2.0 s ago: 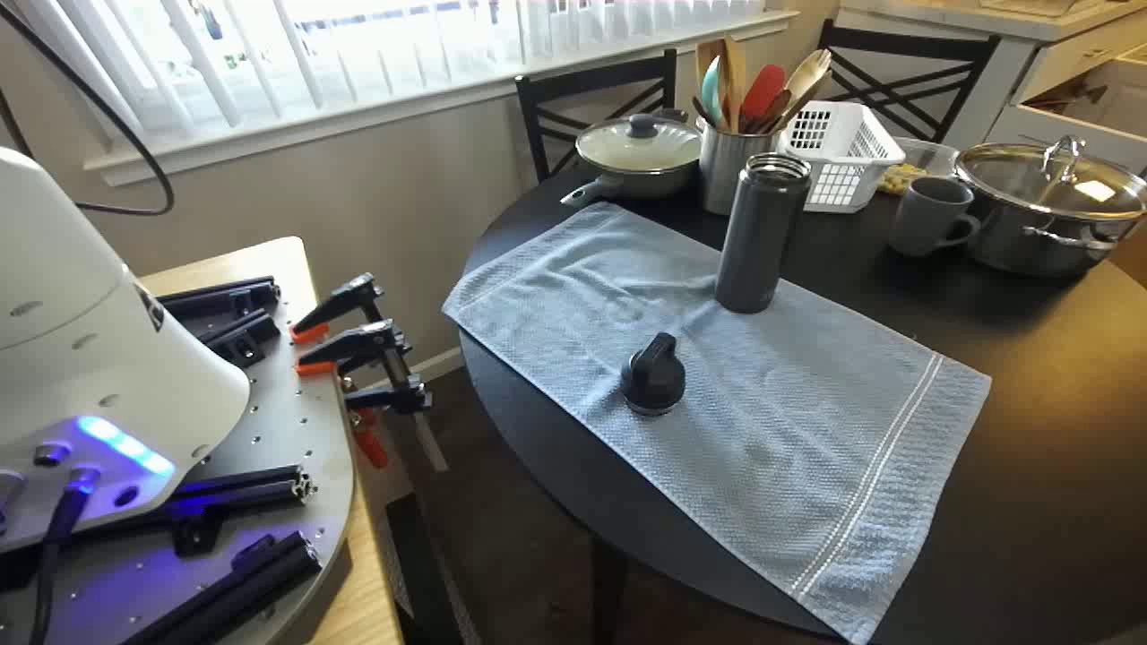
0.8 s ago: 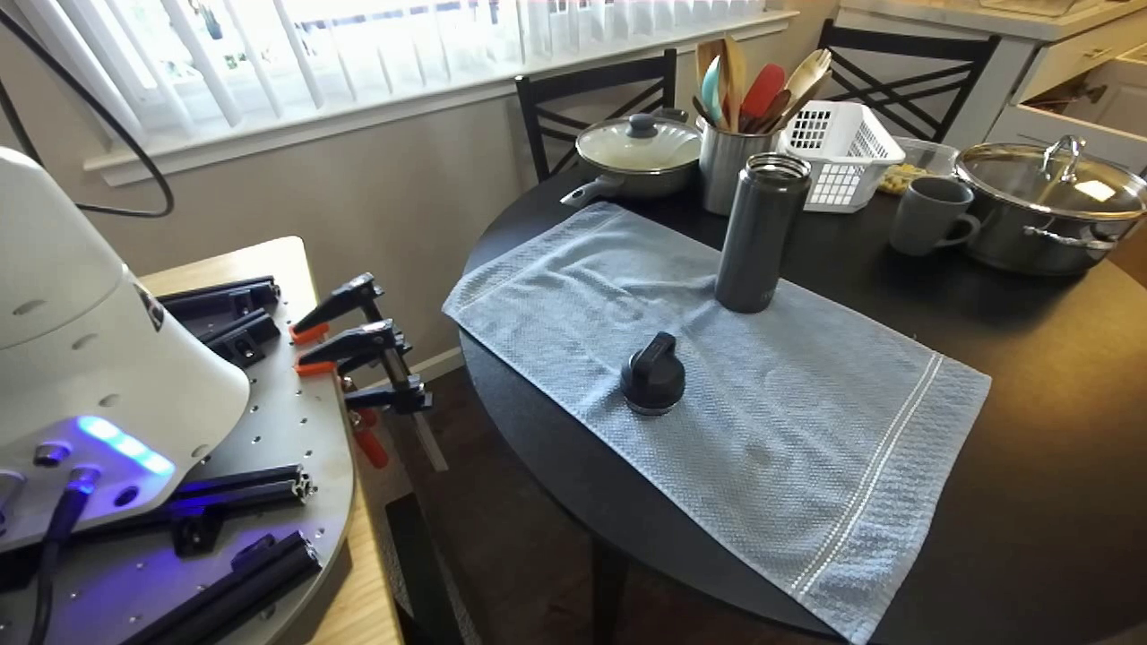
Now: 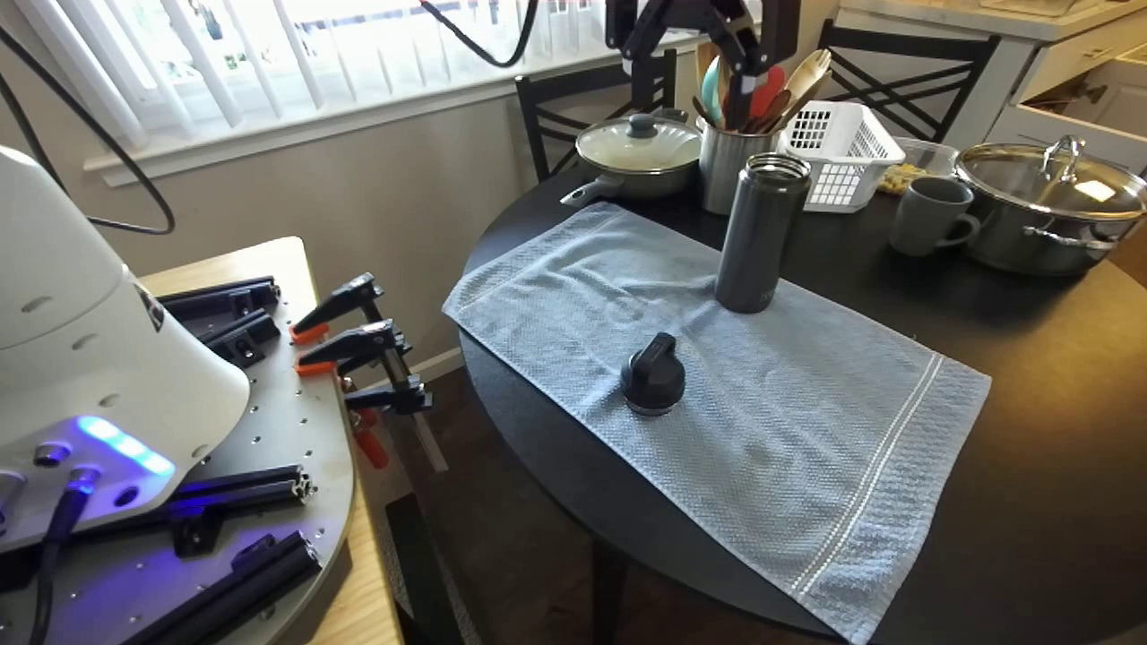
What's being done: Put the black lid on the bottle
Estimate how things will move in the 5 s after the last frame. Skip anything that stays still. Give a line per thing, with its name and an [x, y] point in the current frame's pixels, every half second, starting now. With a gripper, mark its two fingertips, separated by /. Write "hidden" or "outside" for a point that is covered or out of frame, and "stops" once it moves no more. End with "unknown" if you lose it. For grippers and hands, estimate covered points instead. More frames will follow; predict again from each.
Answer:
gripper: [734, 127]/[648, 109] [731, 134]/[646, 115] [701, 209]/[625, 187] [710, 272]/[631, 258] [716, 336]/[640, 313] [671, 350]/[613, 310] [676, 349]/[616, 312] [687, 347]/[618, 321] [686, 366]/[616, 340] [676, 373]/[634, 357] [666, 363]/[649, 357]

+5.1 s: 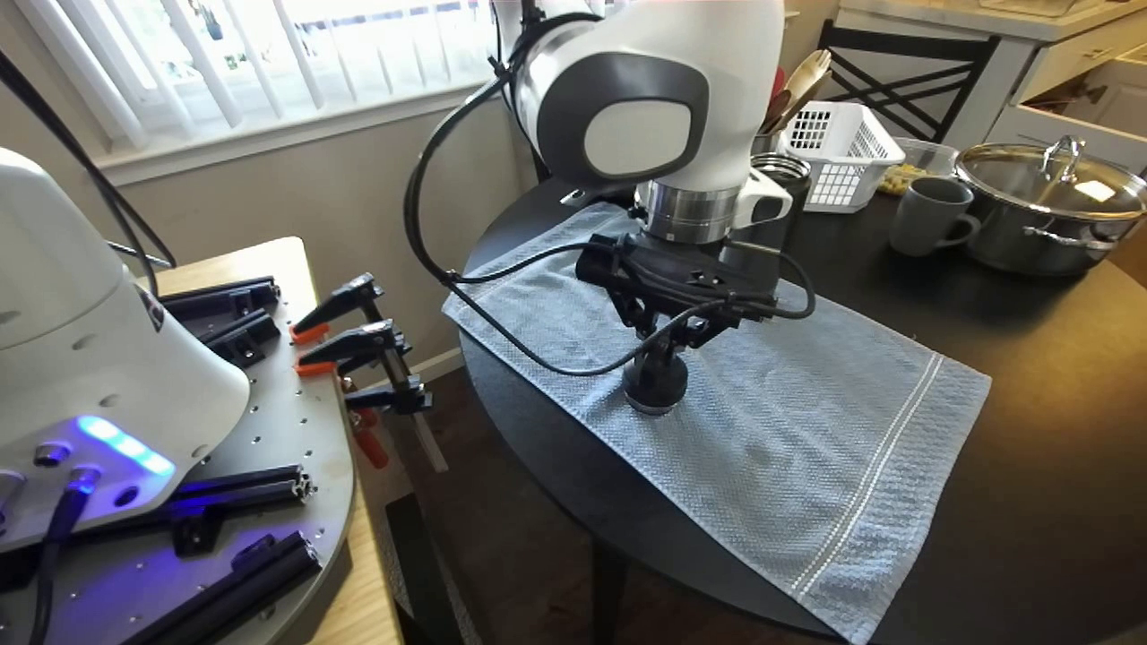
black bottle lid: [656, 376] [705, 333] [761, 250] [803, 182] [815, 146] [826, 116] [833, 104] [810, 107] [793, 117] [779, 128] [782, 131]
gripper: [666, 362]/[649, 356] [712, 320]/[693, 315] [784, 224]/[761, 222] [823, 154]/[798, 153] [827, 96]/[804, 97] [848, 96]/[826, 95] [856, 81]/[834, 79] [833, 82]/[812, 80] [794, 107]/[774, 105] stops

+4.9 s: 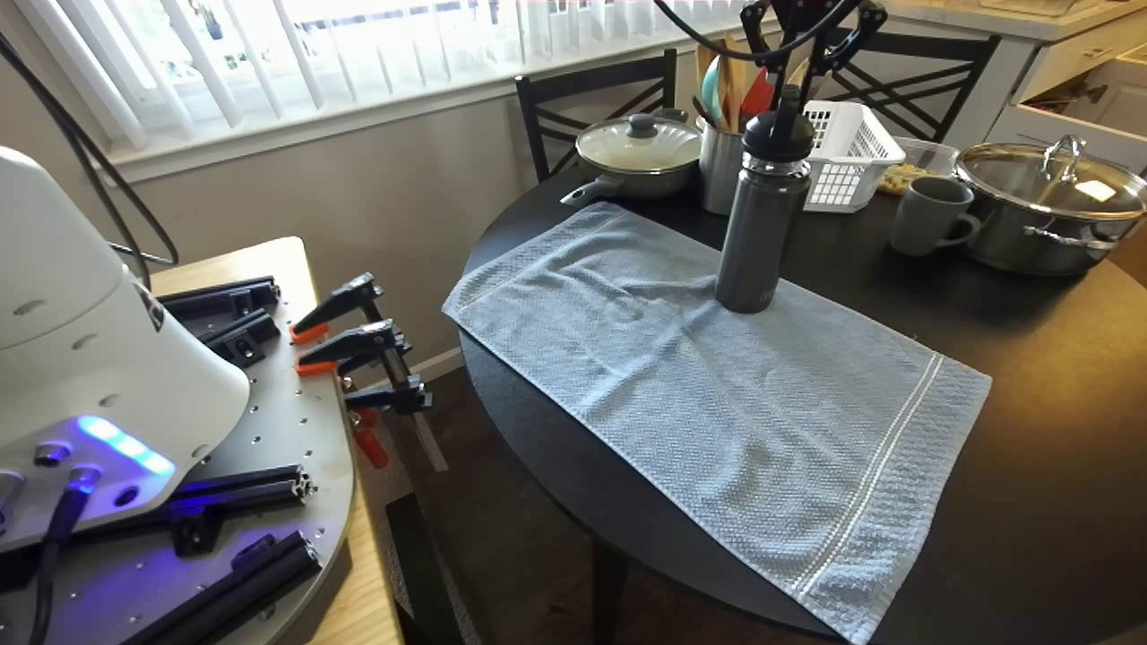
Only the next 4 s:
gripper: [797, 112]/[777, 110] [804, 112]/[784, 111] [804, 112]/[784, 110] [803, 113]/[783, 111] [801, 118]/[782, 116] [799, 125]/[779, 123] [812, 123]/[772, 120] [845, 102]/[766, 97] [852, 91]/[768, 88]

